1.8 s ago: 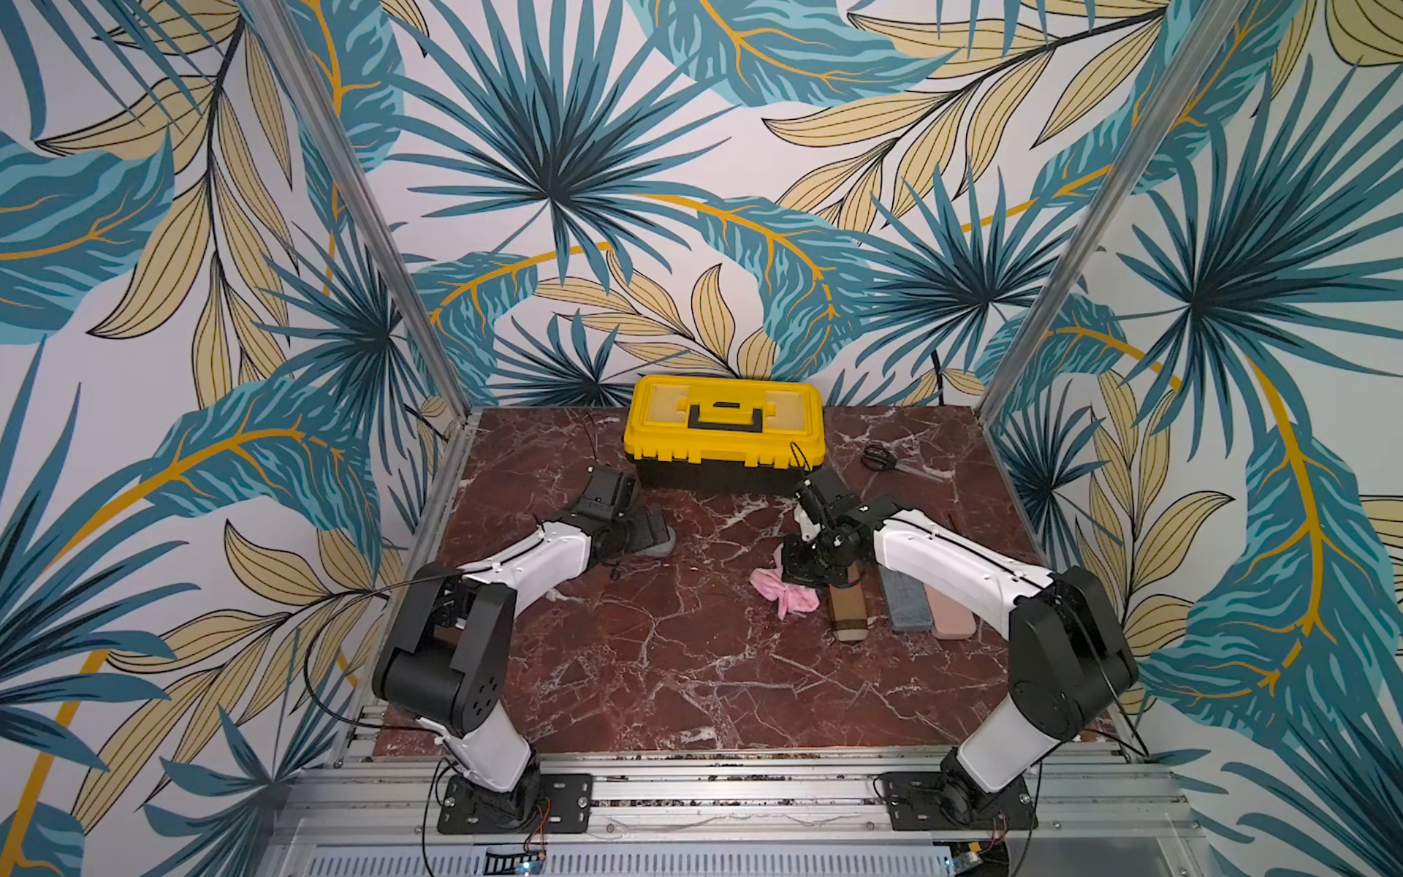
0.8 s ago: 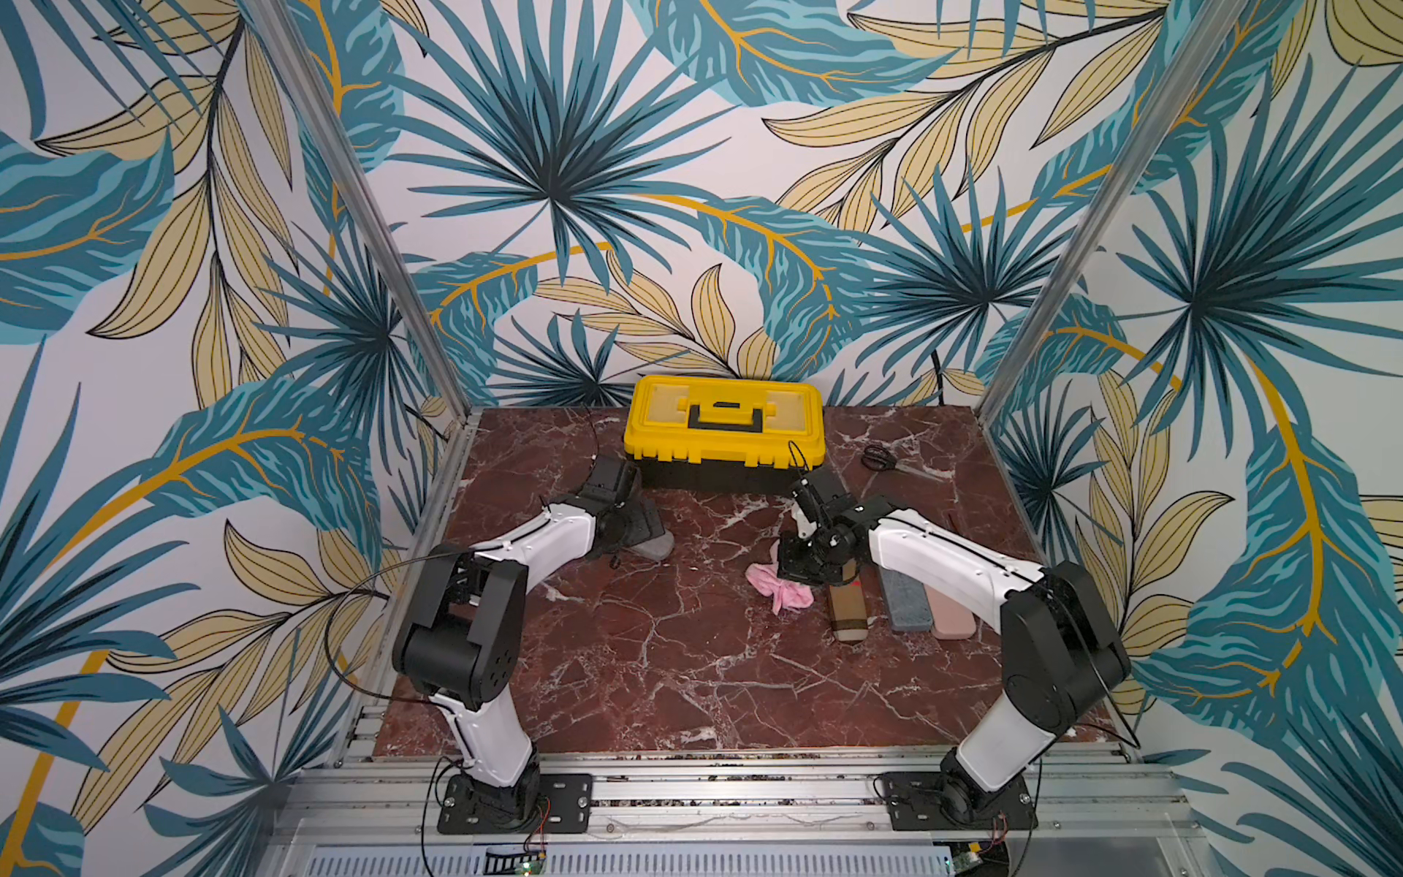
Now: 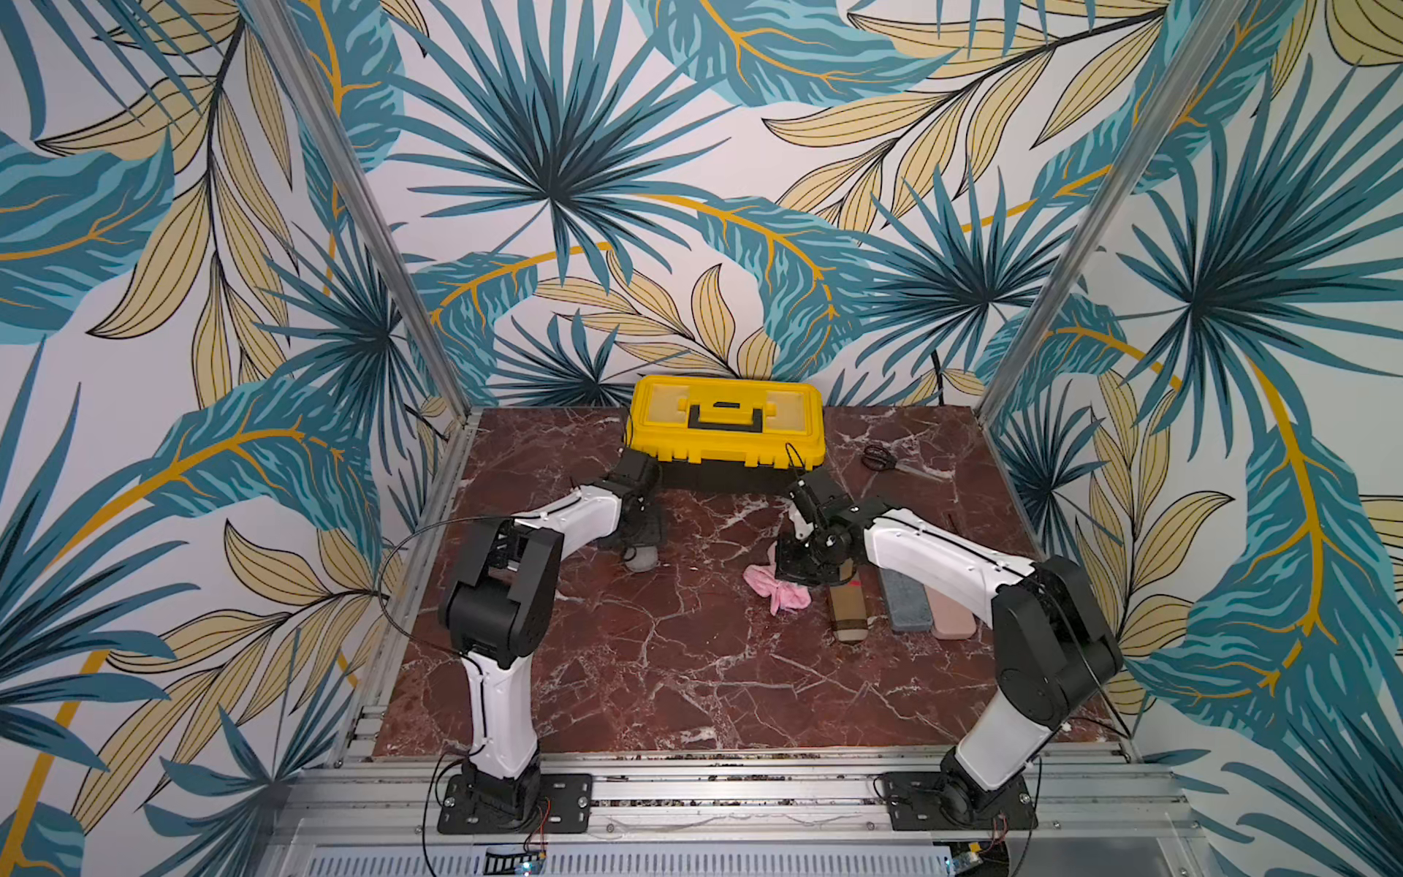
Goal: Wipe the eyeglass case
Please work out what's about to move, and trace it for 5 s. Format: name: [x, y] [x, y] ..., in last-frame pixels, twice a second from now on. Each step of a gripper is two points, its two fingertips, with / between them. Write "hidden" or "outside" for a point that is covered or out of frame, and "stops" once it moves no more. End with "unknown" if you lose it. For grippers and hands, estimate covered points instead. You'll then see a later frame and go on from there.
grey eyeglass case: [642, 539] [664, 550] [691, 591] [717, 642] [726, 634] [723, 635] [724, 632] [728, 627] [728, 625] [730, 620] [724, 615]
pink cloth: [776, 588] [777, 588] [784, 593] [795, 602] [796, 601] [759, 622] [754, 612] [758, 594] stops
robot's left gripper: [619, 539]/[659, 535] [632, 543]/[662, 543] [700, 595]/[728, 613] [696, 615]/[737, 655] [683, 607]/[733, 642] [681, 630]/[726, 663] [691, 637]/[721, 661] [701, 636]/[729, 659] stops
robot's right gripper: [777, 575]/[783, 576] [774, 573]/[780, 574] [784, 579]/[790, 580] [793, 589]/[799, 590] [797, 583]/[803, 584] [752, 600]/[759, 600] [759, 594]/[765, 594] [756, 582]/[762, 582] [745, 597]/[751, 598] [773, 578]/[779, 579] [740, 629]/[746, 631]

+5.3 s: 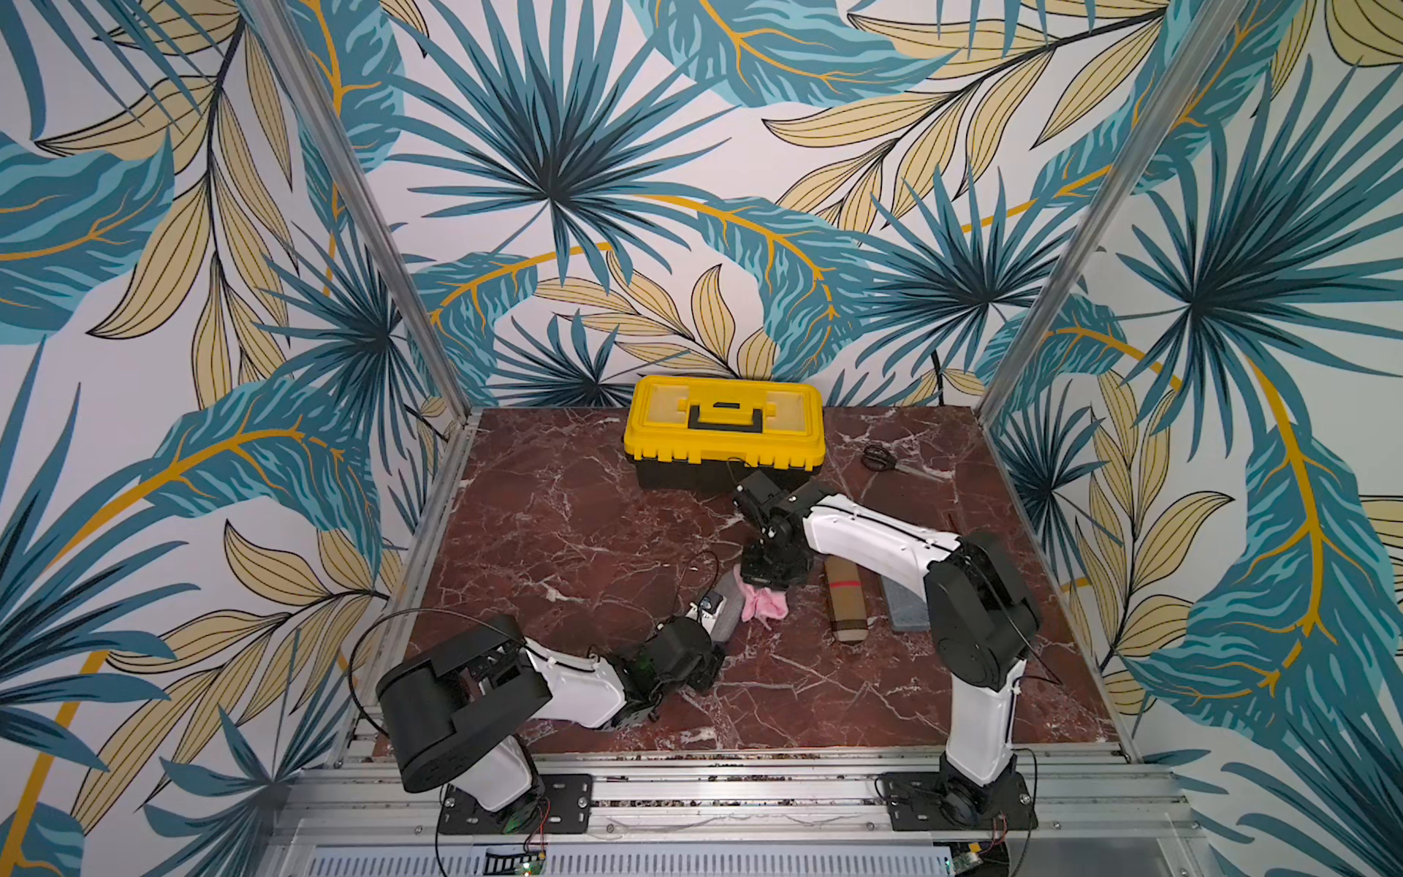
pink cloth: [761, 601] [758, 581] [742, 586] [698, 585] [705, 588] [736, 593] [732, 623] [755, 578] [736, 580] [734, 573] [769, 567]
robot's left gripper: [697, 629]/[726, 648] [703, 636]/[730, 657] [695, 638]/[723, 659] [696, 639]/[724, 659] [693, 641]/[722, 660] [678, 632]/[709, 648] [678, 625]/[709, 639] [681, 632]/[720, 644] [708, 646]/[760, 660] [694, 600]/[746, 618] [669, 589]/[716, 608]
robot's right gripper: [757, 586]/[763, 587] [744, 607]/[751, 607] [734, 587]/[740, 587] [703, 594]/[708, 593] [704, 596]/[710, 596] [760, 588]/[766, 588] [720, 618]/[725, 619] [767, 580]/[773, 580] [724, 566]/[730, 566] [713, 560]/[718, 559] [771, 553]/[777, 553]

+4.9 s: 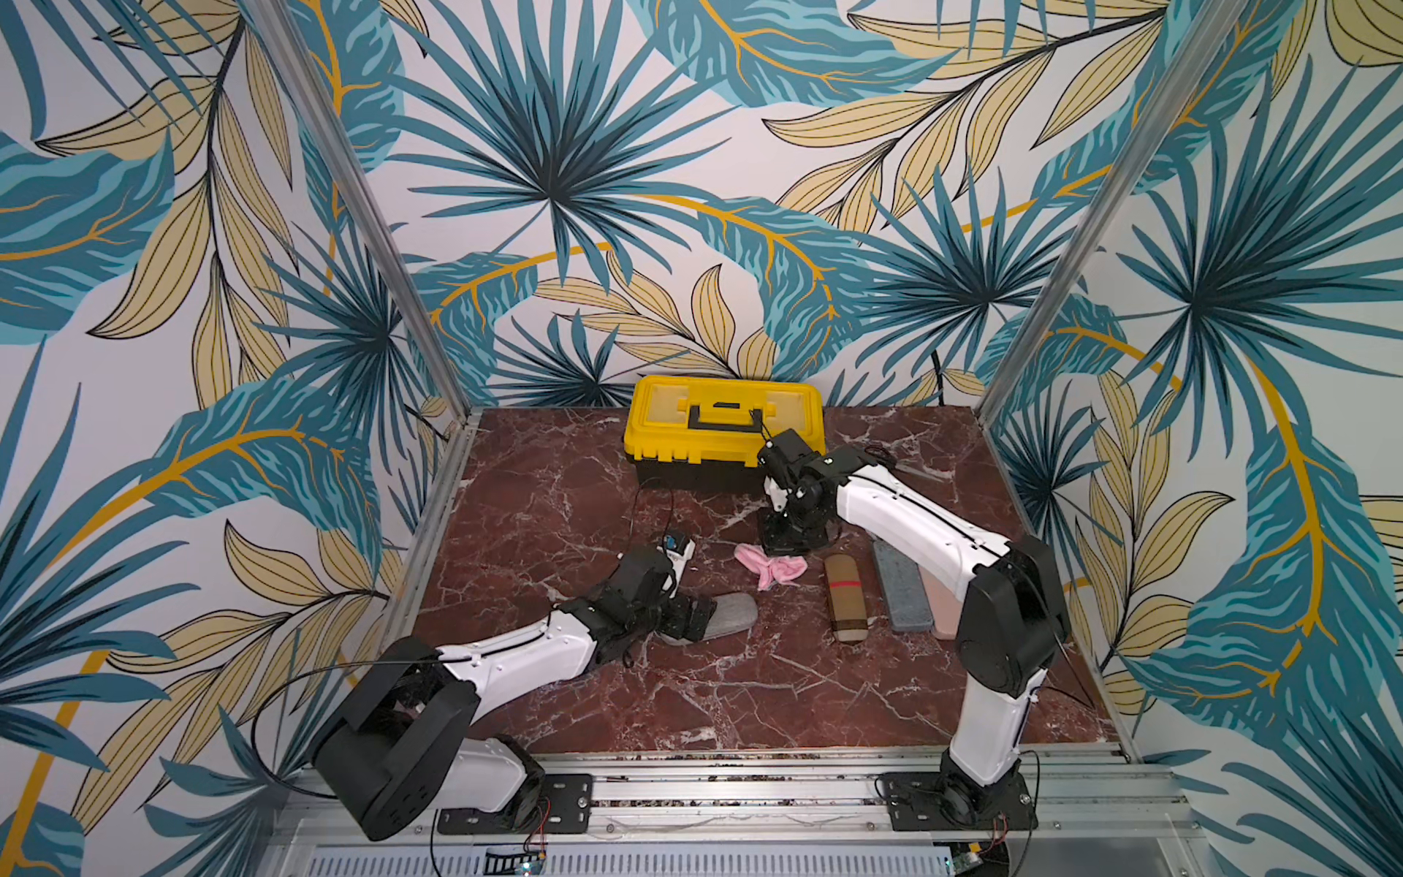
pink cloth: [769, 566] [767, 577] [764, 588] [761, 599] [761, 591] [762, 585] [755, 593] [736, 595] [707, 589] [690, 591] [759, 581]
robot's left gripper: [667, 587]/[715, 607] [683, 610]/[725, 628] [670, 625]/[716, 650] [682, 629]/[710, 647] [679, 628]/[708, 644] [689, 631]/[717, 648] [695, 630]/[723, 647] [693, 631]/[721, 647] stops
robot's right gripper: [768, 552]/[774, 552] [788, 563]/[794, 564] [775, 574]/[781, 574] [756, 588]/[762, 589] [747, 590]/[753, 591] [752, 581]/[758, 582] [761, 562]/[767, 562] [719, 601]/[725, 602] [713, 571]/[719, 570] [676, 619]/[681, 618] [770, 577]/[776, 576]

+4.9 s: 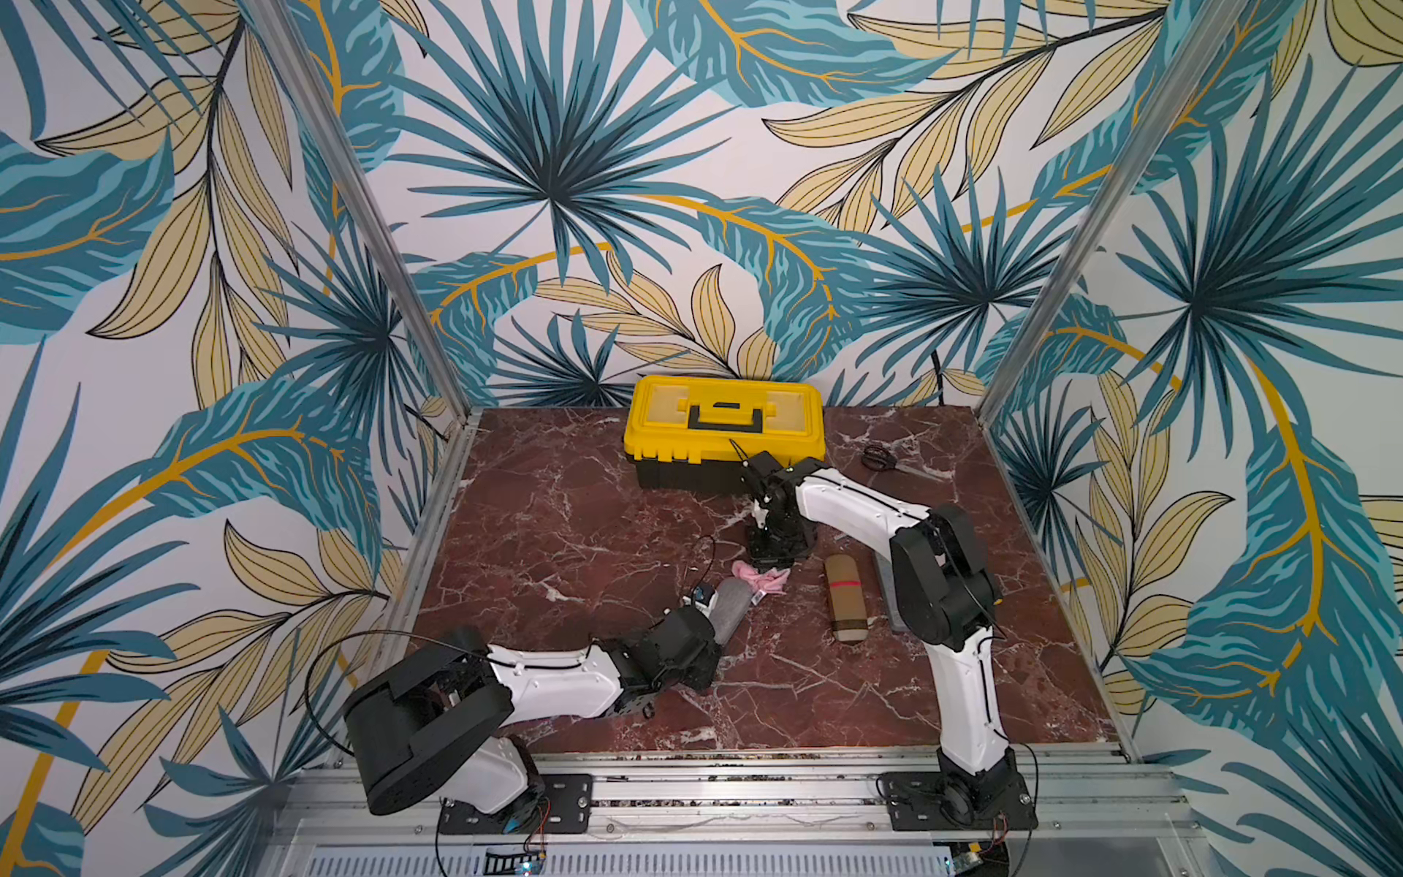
grey eyeglass case: [723, 616] [723, 610] [739, 622] [743, 628] [736, 627] [728, 623] [720, 619] [737, 611] [760, 602] [779, 594] [786, 590]
pink cloth: [758, 577] [763, 599] [777, 613] [775, 608] [766, 609] [759, 623] [753, 636] [799, 606] [858, 545] [908, 497] [920, 503]
robot's left gripper: [688, 638]/[718, 652] [693, 634]/[723, 647] [706, 636]/[735, 646] [726, 664]/[746, 662] [725, 663]/[744, 659] [721, 660]/[739, 655] [720, 657]/[738, 654] [687, 621]/[713, 615] [743, 619]/[775, 619] [760, 615]/[792, 616] [751, 608]/[804, 612]
robot's right gripper: [761, 572]/[766, 572] [752, 585]/[758, 586] [747, 629]/[753, 631] [764, 591]/[769, 593] [757, 590]/[762, 593] [754, 631]/[759, 634] [730, 608]/[734, 611] [785, 625]/[790, 629] [906, 500]/[912, 503] [902, 492]/[918, 499] [907, 474]/[957, 497]

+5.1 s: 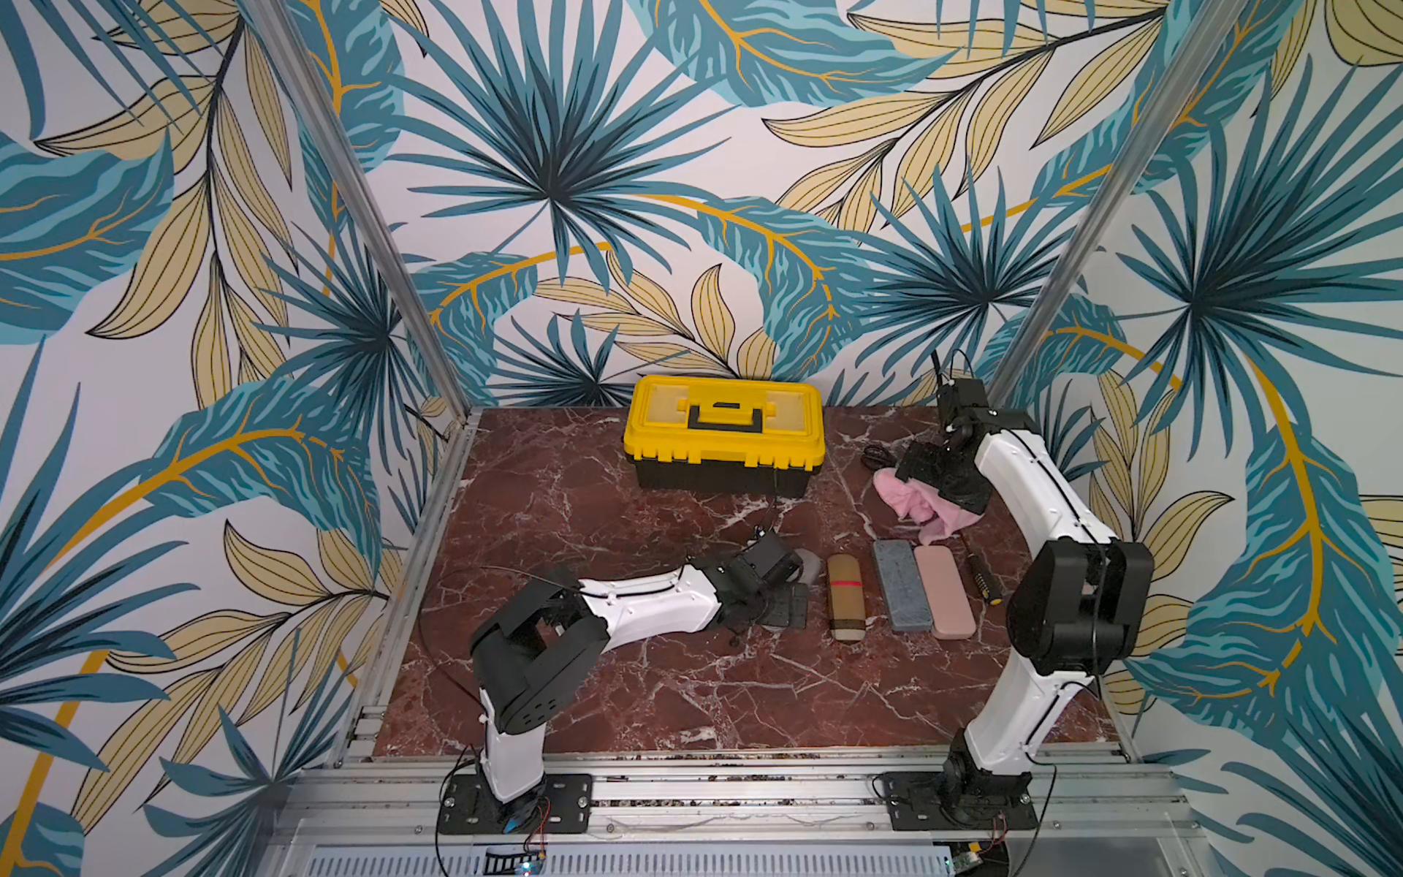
pink cloth: [923, 504] [914, 517] [914, 514] [895, 505] [911, 519] [871, 524] [804, 529] [761, 574] [721, 588] [683, 593] [645, 599]
robot's left gripper: [748, 602]/[803, 607] [697, 555]/[757, 568] [670, 567]/[729, 580] [674, 571]/[732, 583] [679, 578]/[736, 592] [644, 572]/[689, 574] [724, 546]/[772, 582] [743, 543]/[772, 571] [683, 556]/[686, 557] [599, 598]/[655, 597] [595, 572]/[648, 563]
robot's right gripper: [908, 480]/[961, 503] [901, 498]/[955, 520] [890, 514]/[941, 529] [866, 480]/[912, 499] [902, 521]/[946, 529] [898, 495]/[899, 495] [814, 524]/[816, 525] [755, 553]/[757, 553] [746, 531]/[770, 541] [772, 547]/[803, 554] [760, 565]/[765, 567]

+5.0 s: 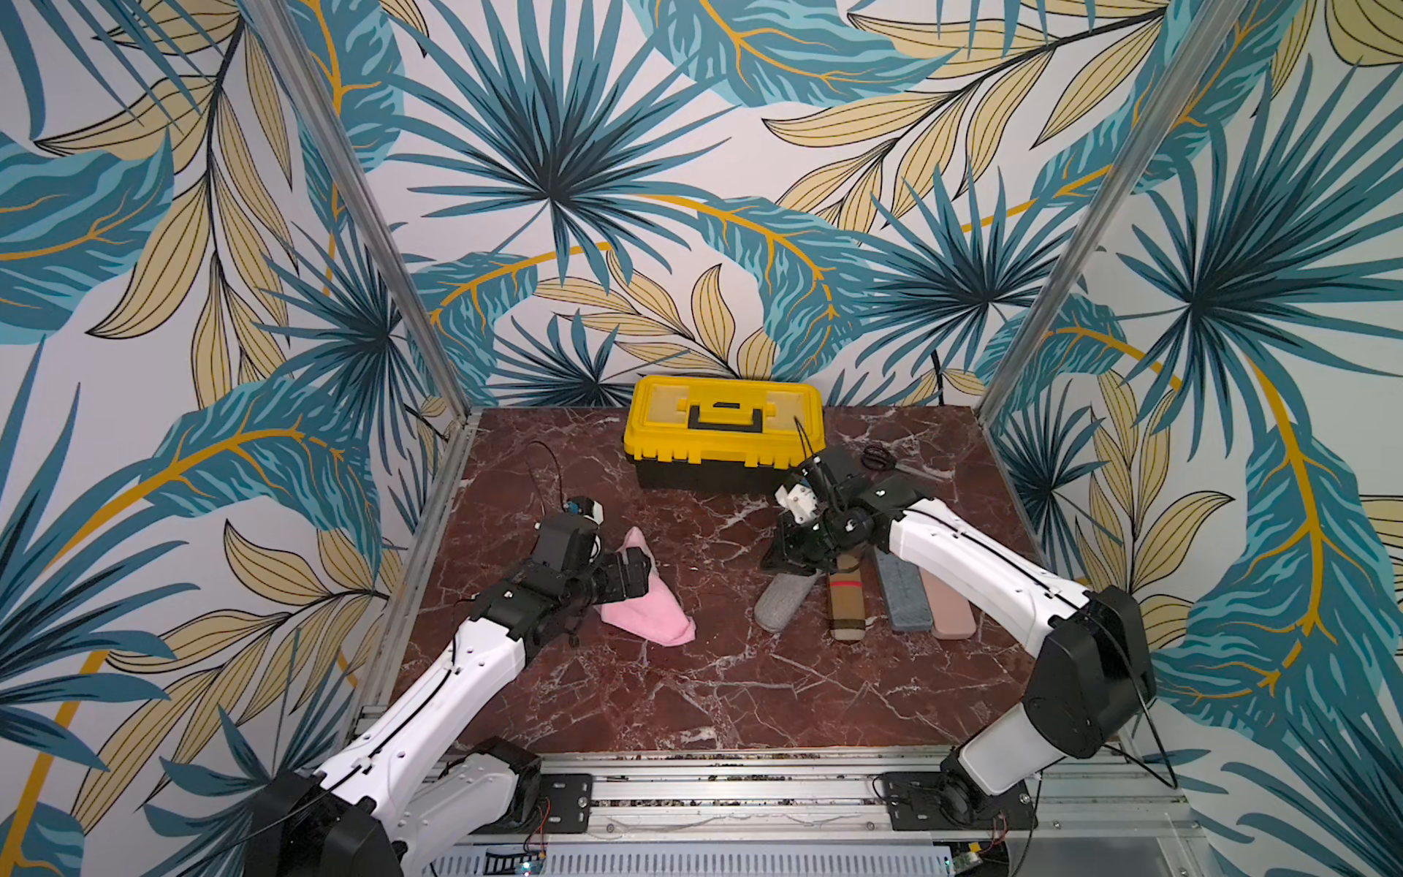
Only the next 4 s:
robot's left gripper: [595, 572]/[648, 563] [602, 604]/[638, 594] [596, 583]/[636, 570] [574, 549]/[614, 536] [557, 554]/[613, 554] [517, 542]/[577, 537] [529, 522]/[586, 527] [507, 528]/[562, 521] [517, 522]/[572, 519]
robot's right gripper: [760, 566]/[765, 567] [651, 614]/[652, 614] [648, 632]/[649, 632] [666, 610]/[667, 610] [760, 557]/[801, 543] [874, 508]/[923, 507] [887, 518]/[935, 522] stops

